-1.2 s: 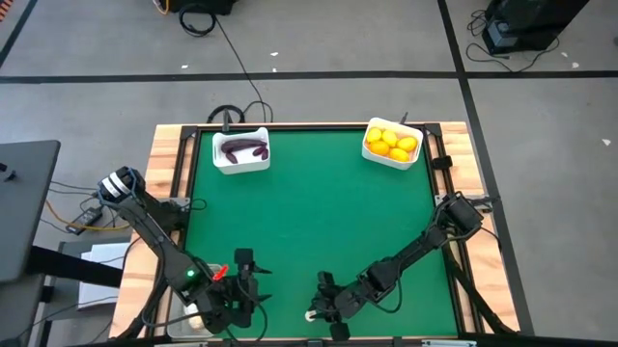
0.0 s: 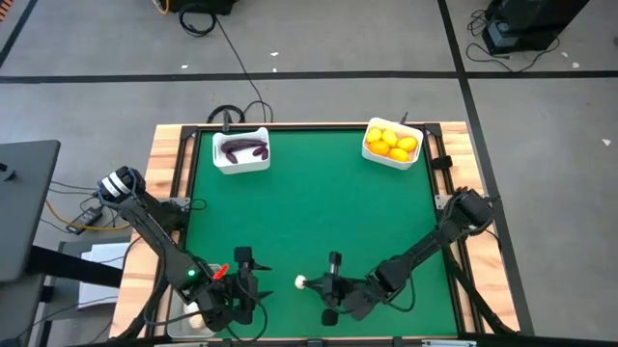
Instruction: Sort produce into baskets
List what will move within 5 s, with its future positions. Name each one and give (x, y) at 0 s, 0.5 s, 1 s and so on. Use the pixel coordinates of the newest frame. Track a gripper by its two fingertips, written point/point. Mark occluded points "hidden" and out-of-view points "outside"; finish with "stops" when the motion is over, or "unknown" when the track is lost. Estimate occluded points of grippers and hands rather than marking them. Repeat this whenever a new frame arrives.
small white garlic bulb: (300, 281) (297, 279) (295, 276) hidden hidden hidden hidden hidden (212, 272) stops
robot's left gripper: (272, 270)/(272, 291) (294, 275)/(291, 297) (300, 267)/(298, 285) (295, 269)/(294, 277) (243, 259)/(243, 267) (209, 275)/(209, 285) (219, 260)/(220, 276) (239, 230)/(241, 244) (264, 201)/(267, 212) (257, 179)/(261, 189) (237, 173)/(240, 183)
robot's right gripper: (304, 285)/(304, 285) (304, 284)/(304, 284) (299, 277)/(299, 277) (298, 279)/(299, 276) (304, 274)/(308, 262) (301, 268)/(304, 257) (299, 263)/(302, 252) (314, 236)/(318, 225) (333, 218)/(335, 208) (363, 196)/(363, 195) (382, 186)/(382, 185)

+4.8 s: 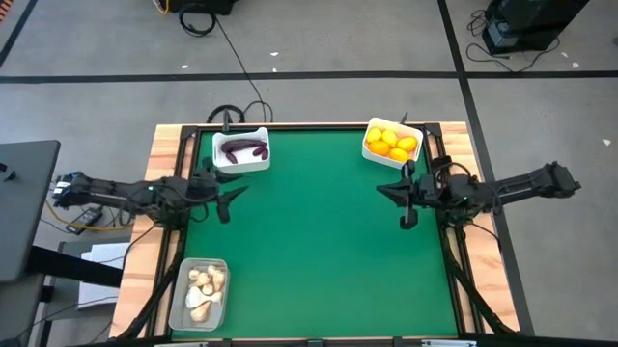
robot's left gripper: (245, 177)/(248, 187) (235, 177)/(238, 186) (230, 175)/(234, 185) (239, 194)/(239, 205) stops
robot's right gripper: (376, 188)/(376, 188) (387, 182)/(387, 182) (396, 181)/(396, 181) (390, 197)/(390, 196) (387, 204)/(387, 203) stops

